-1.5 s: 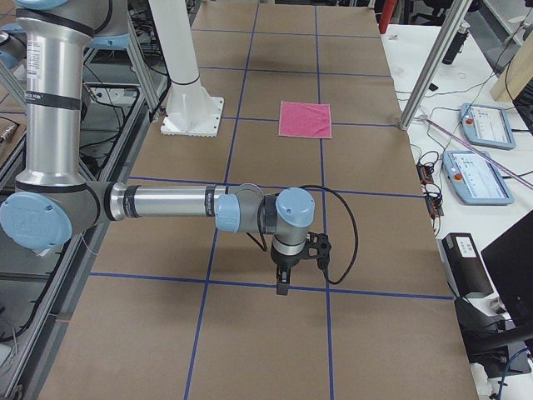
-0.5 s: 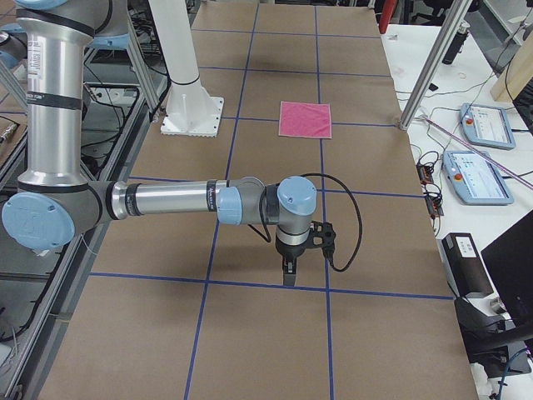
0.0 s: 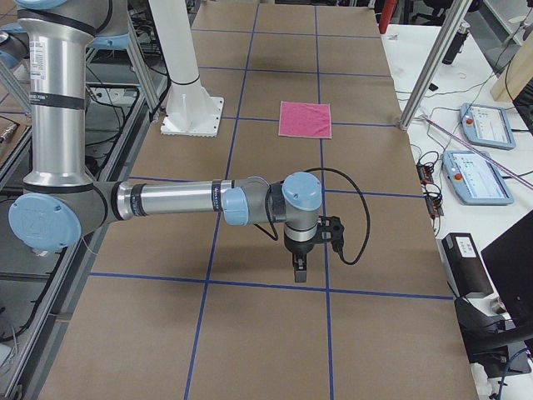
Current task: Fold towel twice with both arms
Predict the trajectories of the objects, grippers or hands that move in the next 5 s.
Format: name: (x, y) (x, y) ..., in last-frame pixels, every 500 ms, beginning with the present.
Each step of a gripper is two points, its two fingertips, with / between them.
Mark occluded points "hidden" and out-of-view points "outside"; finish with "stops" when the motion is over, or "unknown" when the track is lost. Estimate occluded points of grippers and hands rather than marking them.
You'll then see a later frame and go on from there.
robot's left gripper: outside outside outside/(319, 3) (317, 19)/(317, 22) (308, 37)/(312, 38) (296, 59)/(302, 60) (286, 79)/(292, 80) (283, 92)/(290, 94) (281, 96)/(287, 99) stops
robot's right gripper: (297, 250)/(299, 278) (305, 246)/(311, 274) (312, 223)/(314, 249) (317, 192)/(315, 217) (314, 162)/(307, 184) (309, 140)/(299, 160) (306, 129)/(296, 148) stops

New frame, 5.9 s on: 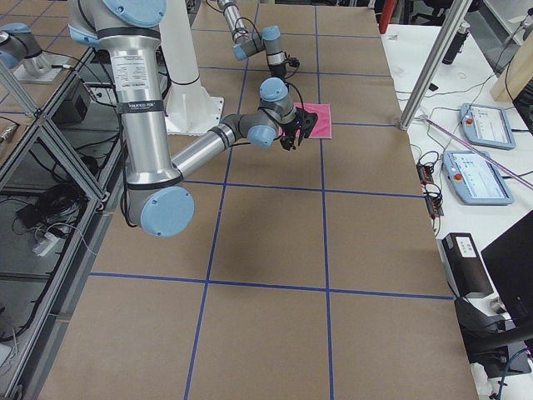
robot's right gripper: (304, 129)/(294, 147) (304, 129)/(294, 147) (304, 128)/(294, 147) (304, 128)/(294, 147) (304, 129)/(294, 147) (300, 128)/(290, 147) (294, 123)/(283, 139) (287, 118)/(275, 131) (286, 122)/(276, 131) (287, 124)/(278, 133) (288, 127)/(279, 135)

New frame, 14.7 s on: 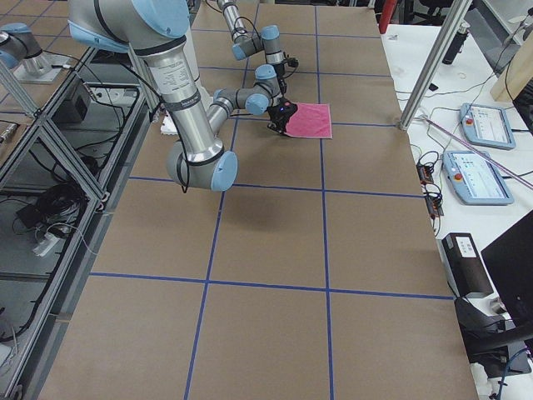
pink towel with grey underside: (306, 120) (305, 119) (304, 118) (304, 117) (308, 119) (311, 121) (313, 122) (314, 122) stops
robot's left gripper: (283, 101)/(283, 101) (283, 101)/(283, 101) (282, 98)/(282, 98) (283, 92)/(283, 92) (295, 87)/(295, 87) (306, 88)/(306, 88) (315, 90)/(315, 90) (317, 93)/(317, 93) (322, 93)/(323, 94) (328, 89)/(336, 91) (319, 88)/(328, 91)
robot's right gripper: (284, 132)/(282, 134) (284, 130)/(284, 130) (283, 124)/(283, 125) (284, 119)/(283, 120) (292, 121)/(292, 121) (301, 124)/(300, 124) (311, 123)/(310, 125) (318, 124)/(313, 129) (319, 124)/(314, 129) (321, 122)/(315, 129) (331, 122)/(322, 137)

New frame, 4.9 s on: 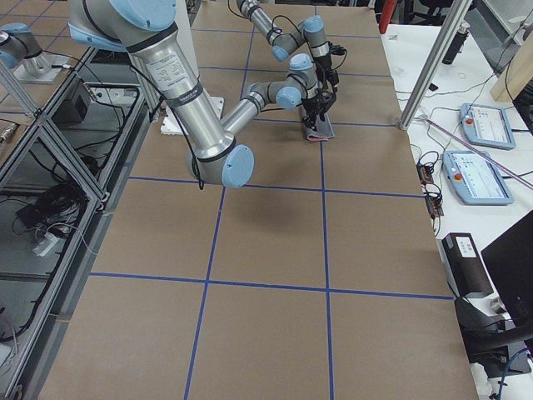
robot's left gripper: (321, 88)/(330, 92) (312, 88)/(319, 92) (304, 94)/(311, 97) (302, 97)/(310, 99) (303, 99)/(311, 100) (301, 100)/(310, 101) (302, 101)/(310, 102) stops
robot's right gripper: (329, 120)/(319, 134) (341, 137)/(337, 153) (349, 151)/(348, 169) stops

